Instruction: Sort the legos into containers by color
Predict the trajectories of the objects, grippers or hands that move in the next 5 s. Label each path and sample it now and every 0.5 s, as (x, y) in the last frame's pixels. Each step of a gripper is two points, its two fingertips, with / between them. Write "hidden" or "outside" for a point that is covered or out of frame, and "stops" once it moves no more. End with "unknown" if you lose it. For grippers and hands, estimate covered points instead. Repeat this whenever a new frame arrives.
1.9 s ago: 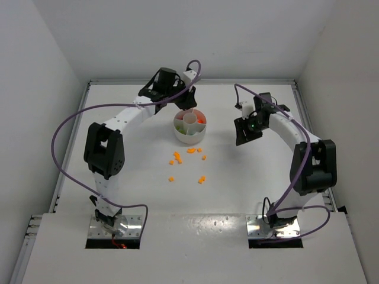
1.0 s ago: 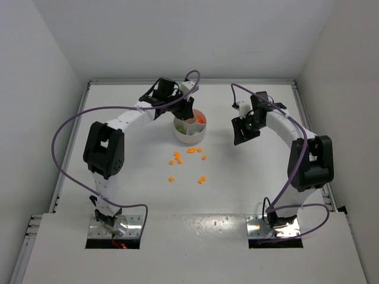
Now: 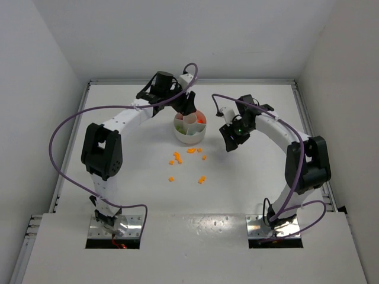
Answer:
robot's left gripper: (189, 104)/(196, 110) (189, 105)/(194, 109) (180, 104)/(188, 109) (150, 98)/(161, 101) (139, 106)/(150, 108) (137, 106)/(148, 108) (137, 106)/(149, 108) (139, 107)/(150, 110) stops
robot's right gripper: (227, 150)/(234, 145) (227, 150)/(234, 145) (218, 157)/(222, 150) (201, 183)/(202, 172) (182, 161)/(187, 153) (187, 162)/(191, 150) (189, 161)/(193, 149) (189, 159)/(193, 147) (191, 155)/(192, 152) (194, 156)/(194, 155) (193, 163)/(198, 153)

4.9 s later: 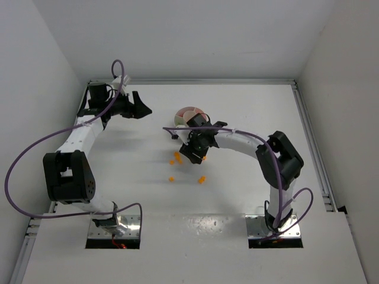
robot's left gripper: (140, 109)/(151, 111) (139, 109)/(152, 111) (139, 109)/(152, 111) (138, 109)/(151, 110) (137, 109)/(151, 110) (136, 109)/(150, 110) (144, 113)/(156, 118) (178, 151)/(179, 161) (178, 148)/(179, 160) (176, 153)/(176, 160) (177, 154)/(176, 161)
robot's right gripper: (193, 162)/(197, 152) (194, 165)/(198, 156) (194, 161)/(195, 159) (186, 132)/(187, 130) (190, 116)/(192, 114) (190, 115)/(192, 113) (189, 117)/(194, 111) (228, 114)/(235, 110) (234, 114)/(240, 110) stops

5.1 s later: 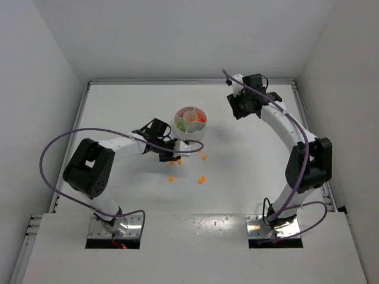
robot's left gripper: (178, 155)/(177, 161) (178, 156)/(177, 162) (179, 156)/(179, 161) (181, 155)/(181, 157) (181, 157)/(180, 158) (194, 129)/(194, 129) (194, 117)/(194, 118) (193, 115)/(193, 116) (191, 113)/(194, 118) (152, 87)/(164, 96) (125, 99)/(141, 103)
robot's right gripper: (235, 114)/(242, 111) (235, 115)/(241, 111) (235, 115)/(241, 111) (234, 115)/(241, 112) (234, 116)/(240, 112) (233, 116)/(240, 112) (233, 116)/(240, 112) (234, 116)/(240, 112) (230, 118)/(236, 114) (193, 155)/(197, 146) (183, 163)/(186, 154)

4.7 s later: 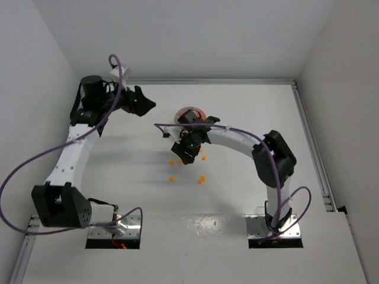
robot's left gripper: (140, 95)/(154, 103) (125, 103)/(142, 107) (124, 104)/(140, 110) (126, 108)/(140, 113) (145, 136)/(156, 141) (147, 139)/(159, 145) (154, 142)/(165, 148) (171, 160)/(178, 165) (169, 160)/(176, 164) (171, 162)/(176, 165) (177, 160)/(179, 162)
robot's right gripper: (185, 162)/(189, 153) (181, 163)/(185, 154) (180, 162)/(182, 157) (181, 151)/(182, 149) (193, 104)/(195, 102) (191, 112)/(192, 110) (191, 113)/(196, 108) (225, 101)/(232, 97) (226, 103)/(233, 99) stops

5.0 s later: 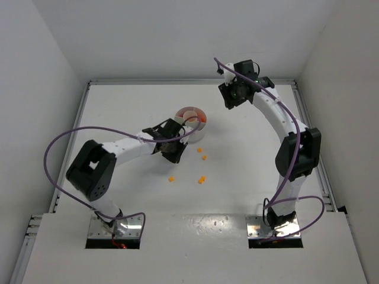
robot's left gripper: (177, 160)/(179, 162) (194, 112)/(197, 114) (189, 107)/(191, 108) (187, 109)/(193, 112) (174, 100)/(182, 101) (125, 92)/(135, 91) (122, 105)/(132, 103) (118, 106)/(128, 104) stops
robot's right gripper: (227, 105)/(234, 101) (228, 109)/(235, 105) (225, 114)/(240, 105) (225, 115)/(238, 106) (216, 131)/(225, 124) (177, 181)/(177, 168) (177, 186)/(171, 175) (175, 186)/(170, 177) (173, 188)/(169, 180) (170, 187)/(167, 181) (170, 180)/(169, 179)

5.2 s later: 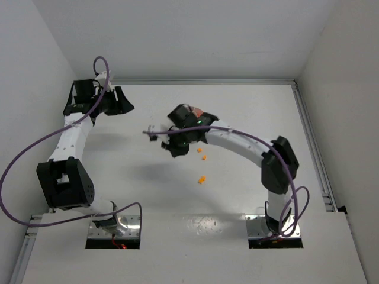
robot's left gripper: (125, 108)/(134, 107) (139, 111)/(148, 111) (143, 116)/(153, 117) (163, 130)/(169, 133) (196, 150)/(201, 154) (196, 149)/(202, 154) (199, 148)/(204, 154) (202, 150)/(204, 152) (210, 125)/(212, 127) (193, 107)/(195, 109) (191, 110)/(195, 113)
robot's right gripper: (173, 155)/(173, 153) (188, 115)/(189, 113) (189, 114)/(192, 110) (201, 109)/(206, 105) (242, 106)/(248, 103) (243, 106)/(249, 104) (243, 106)/(250, 104) (242, 108)/(248, 105) (240, 108)/(247, 106) (232, 122)/(243, 118) (230, 127)/(240, 122)

